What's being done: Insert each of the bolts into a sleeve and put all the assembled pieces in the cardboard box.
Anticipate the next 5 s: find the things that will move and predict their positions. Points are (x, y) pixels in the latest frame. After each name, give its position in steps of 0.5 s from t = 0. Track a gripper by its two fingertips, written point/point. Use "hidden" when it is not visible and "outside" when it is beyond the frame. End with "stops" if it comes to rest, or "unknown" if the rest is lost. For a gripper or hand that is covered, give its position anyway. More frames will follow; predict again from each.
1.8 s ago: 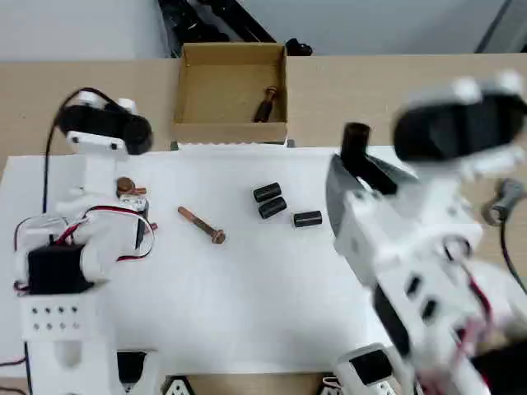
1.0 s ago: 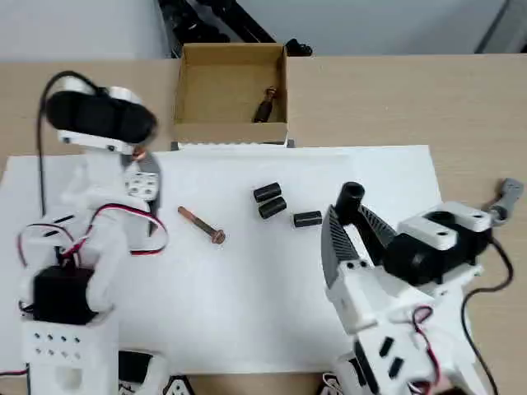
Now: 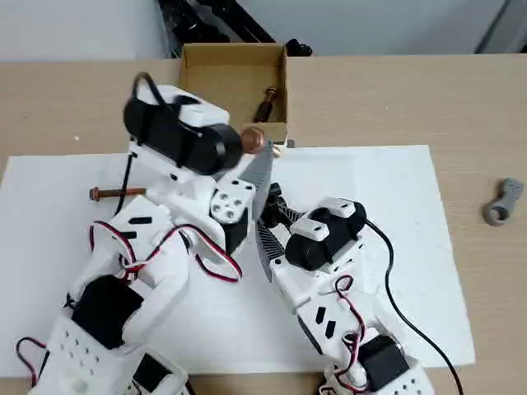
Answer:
copper bolt: (253, 158) (257, 164) (259, 167) (257, 170) (248, 160) (259, 168) (263, 174) (259, 174) (254, 174) (258, 175) (261, 176)
left gripper: (248, 151)/(267, 146) (249, 153)/(268, 155) (249, 156)/(267, 160) (248, 160)/(265, 164) (237, 150)/(257, 153) (249, 157)/(268, 161) (253, 165)/(271, 169) (249, 166)/(267, 170) (245, 167)/(263, 170) (249, 168)/(266, 171) (252, 169)/(270, 172)

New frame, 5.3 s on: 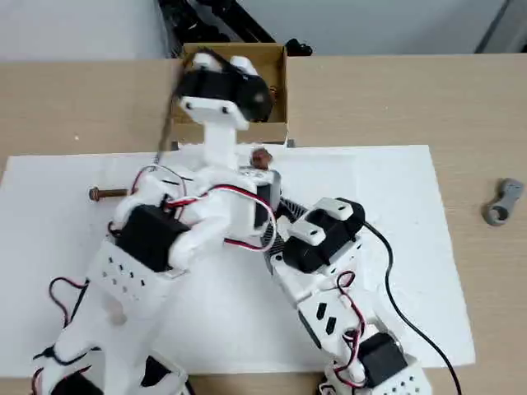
copper bolt: (263, 176) (272, 191) (280, 192) (285, 138) (254, 72) (259, 72) (257, 80) (256, 97) (256, 101) (256, 102) hidden
black sleeve: (271, 200) (274, 198) (278, 189) (284, 135) (254, 69) (259, 66) hidden hidden hidden hidden hidden
copper bolt: (118, 193) hidden hidden hidden (118, 193) (118, 193) (118, 193) (118, 193) (118, 193) (113, 200) (105, 207)
left gripper: (254, 170)/(272, 173) (238, 174)/(272, 178) (196, 168)/(244, 172) (105, 147)/(138, 148) (67, 166)/(98, 165) (80, 188)/(113, 180) (99, 203)/(123, 194) (98, 203)/(119, 182) (103, 206)/(119, 182) (102, 208)/(112, 193) (96, 209)/(105, 202)
right gripper: (261, 208)/(282, 198) (263, 207)/(285, 196) (266, 197)/(289, 185) (273, 143)/(295, 132) (244, 79)/(265, 70) (247, 61)/(269, 61) (245, 59)/(267, 63) (244, 58)/(269, 63) (246, 60)/(273, 64) (247, 61)/(275, 65) (249, 74)/(277, 76)

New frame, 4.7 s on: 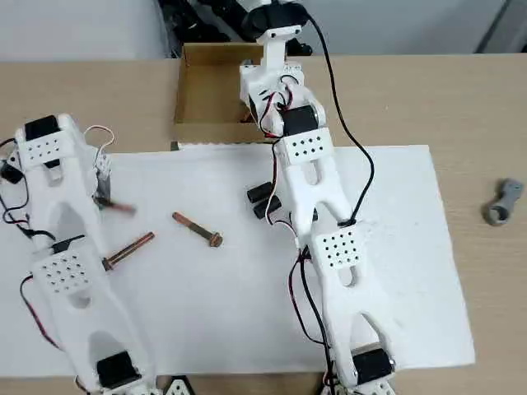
copper bolt: (110, 204) (102, 208) (80, 192) (66, 194) (66, 200) (68, 207) (69, 211) (69, 211) (74, 202) (88, 179) (109, 152)
black sleeve: (303, 216) (303, 216) (303, 216) (303, 216) (303, 216) (303, 216) (302, 216) (301, 218) (303, 212) (311, 194) (320, 201)
left gripper: (99, 207)/(107, 198) (95, 211)/(104, 204) (74, 190)/(85, 185) (59, 188)/(72, 184) (58, 192)/(71, 189) (59, 196)/(73, 193) (60, 199)/(74, 196) (60, 199)/(74, 196) (65, 192)/(80, 189) (78, 172)/(95, 171) (100, 147)/(118, 147)
right gripper: (247, 62)/(275, 65) (250, 83)/(278, 84) (244, 93)/(273, 96) (266, 101)/(293, 107) (278, 135)/(305, 146) (284, 176)/(313, 191) (288, 202)/(312, 227) (290, 206)/(310, 228) (293, 202)/(312, 219) (297, 188)/(322, 193) (303, 198)/(331, 194)

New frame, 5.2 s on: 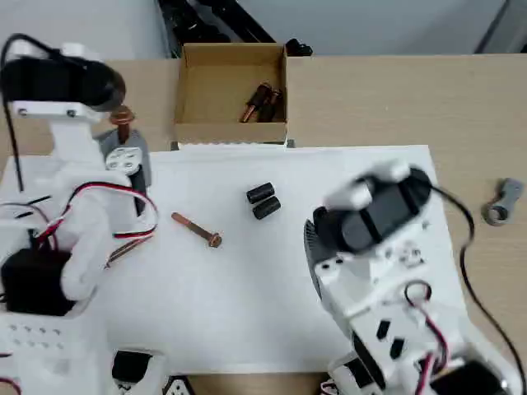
copper bolt: (124, 137) (209, 128) (254, 143) (259, 146) (260, 156) (259, 158) (254, 167) (266, 173) (261, 184) (265, 214) (267, 216)
black sleeve: (323, 223) (297, 210) (272, 209) (260, 217) (261, 216) (263, 216) (263, 220) (263, 220) (262, 221) (267, 221) (267, 217)
left gripper: (115, 132)/(133, 132) (200, 122)/(218, 125) (245, 134)/(263, 138) (251, 138)/(268, 141) (252, 148)/(269, 151) (252, 150)/(268, 153) (247, 159)/(264, 162) (259, 165)/(275, 169) (255, 175)/(271, 180) (259, 207)/(275, 211) (207, 193)/(243, 203)
right gripper: (309, 222)/(334, 216) (283, 207)/(308, 197) (259, 209)/(280, 195) (247, 220)/(267, 203) (249, 219)/(269, 203) (250, 221)/(270, 205) (251, 225)/(271, 207) (252, 226)/(272, 208) (251, 227)/(271, 211) (256, 223)/(278, 207) (253, 211)/(278, 202)

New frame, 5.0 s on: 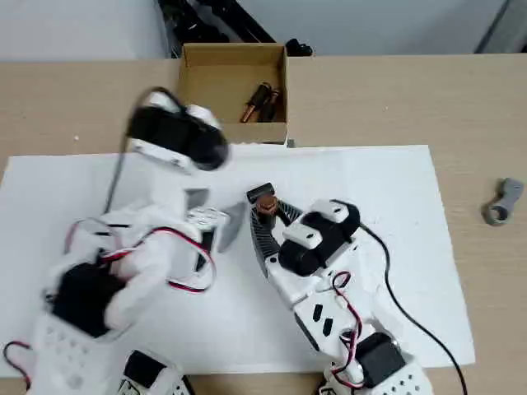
copper bolt: (267, 216) (269, 130) hidden hidden hidden hidden (246, 101) stops
black sleeve: (267, 217) (269, 133) (244, 81) (236, 85) (241, 91) (245, 93) stops
copper bolt: hidden hidden (125, 248) (125, 248) (125, 248) (125, 248) (124, 246) (122, 240) (119, 222) (119, 218) (119, 218)
left gripper: (207, 193)/(243, 203) (133, 197)/(173, 201) (82, 207)/(125, 202) (82, 208)/(125, 199) (99, 210)/(138, 198) (103, 243)/(135, 221) (107, 264)/(134, 238) (111, 267)/(138, 247) (103, 244)/(130, 227) (101, 236)/(125, 216) (101, 232)/(121, 208)
right gripper: (253, 211)/(278, 202) (259, 134)/(280, 126) (235, 81)/(254, 76) (226, 80)/(245, 77) (229, 72)/(255, 72) (239, 80)/(266, 81) (245, 86)/(271, 86) stops

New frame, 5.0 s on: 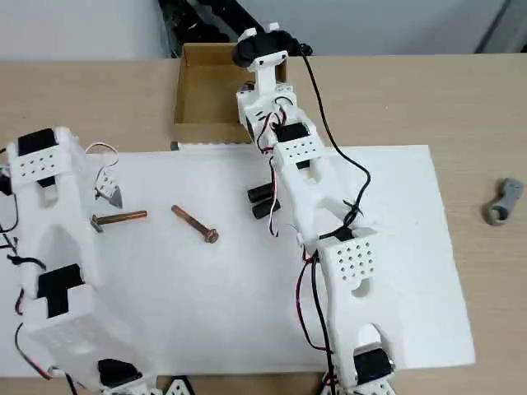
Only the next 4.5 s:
copper bolt: (119, 218) (119, 224) (117, 232) (110, 221) (103, 211) (97, 202) stops
black sleeve: (261, 193) (260, 193) (259, 193) (256, 193) (253, 193) (251, 193) (251, 193) (251, 194) (250, 195) (250, 204)
black sleeve: (266, 208) (265, 208) (263, 208) (261, 208) (259, 208) (257, 208) (258, 210) (263, 216) (278, 243) (278, 245)
left gripper: (101, 232)/(121, 208) (101, 238)/(117, 219) (103, 232)/(114, 224) (96, 217)/(107, 210) (89, 202)/(101, 196) (84, 190)/(96, 184) (81, 190)/(93, 184) stops
right gripper: (244, 86)/(270, 86) (244, 86)/(270, 86) (244, 86)/(270, 86) (240, 113)/(268, 117) (236, 140)/(267, 148) (232, 164)/(265, 175) (229, 170)/(262, 187) (227, 177)/(261, 198) (228, 183)/(263, 207) (225, 188)/(260, 209)

